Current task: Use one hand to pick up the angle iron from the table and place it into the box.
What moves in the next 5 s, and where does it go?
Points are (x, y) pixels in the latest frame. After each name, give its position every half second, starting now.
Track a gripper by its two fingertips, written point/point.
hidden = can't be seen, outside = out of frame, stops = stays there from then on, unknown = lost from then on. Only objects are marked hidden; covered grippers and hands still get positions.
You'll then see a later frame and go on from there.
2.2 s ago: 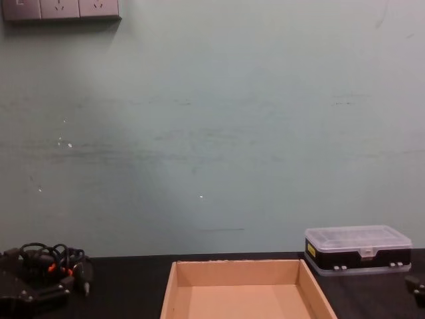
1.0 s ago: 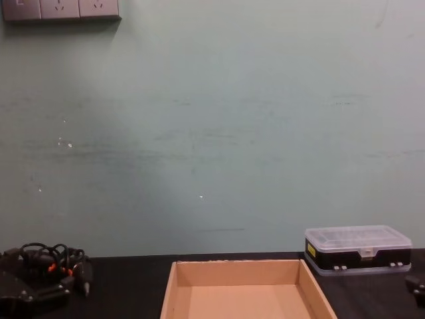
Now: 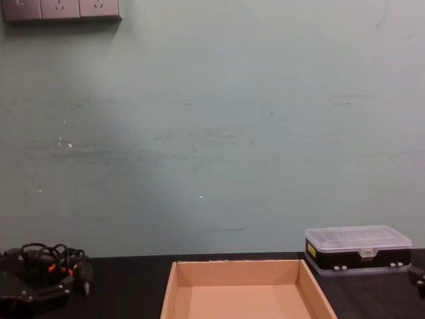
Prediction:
silver angle bracket: hidden hidden hidden hidden hidden hidden hidden hidden (397, 298) (352, 273) (307, 260)
robot's right gripper: (414, 275)/outside outside outside outside outside outside outside outside outside/(418, 318) (323, 249)/(342, 232) (267, 252)/(284, 238)

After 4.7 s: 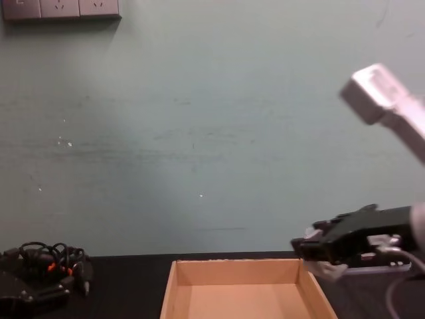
silver angle bracket: (322, 256) (298, 263) (273, 271) (255, 277) (240, 285) (234, 288) stops
robot's right gripper: (298, 246)/(316, 231) (246, 252)/(263, 239) (234, 263)/(251, 250) (237, 267)/(254, 254) (230, 271)/(260, 250) (227, 273)/(263, 247) (243, 257)/(281, 231) (319, 305)/(360, 269) outside outside outside

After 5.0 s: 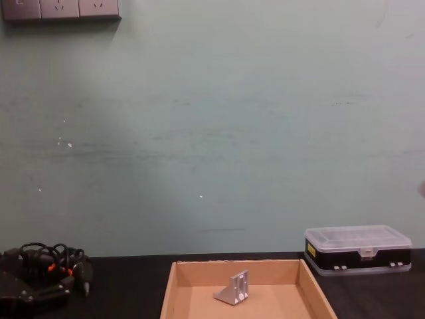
silver angle bracket: hidden hidden hidden hidden hidden (323, 285) (300, 289) (282, 294) (283, 298) stops
robot's right gripper: outside outside outside outside outside (326, 255)/(329, 253) (301, 265)/(303, 263) (285, 275)/(288, 273) (282, 277)/(289, 271) (272, 284)/(296, 266) (263, 286)/(299, 257)

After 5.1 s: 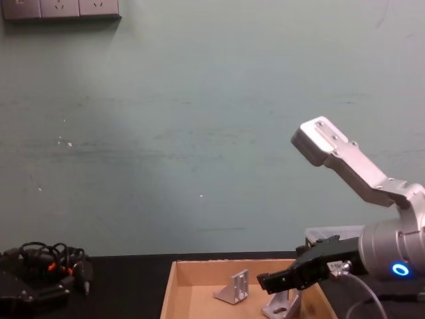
robot's right gripper: (262, 283)/(299, 255) (258, 267)/(296, 235) outside/(291, 273) outside outside outside outside outside outside outside (242, 280)/(260, 266)

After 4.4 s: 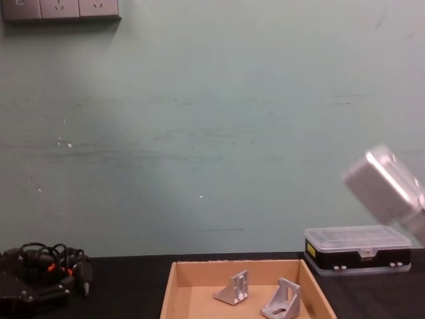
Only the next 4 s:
robot's right gripper: outside (243, 282)/(260, 267) (237, 286)/(254, 273) (237, 297)/(253, 284) (232, 298)/(248, 285) (228, 301)/(252, 281) (223, 306)/(259, 277) (230, 270)/(271, 244) (258, 251)/(309, 226)

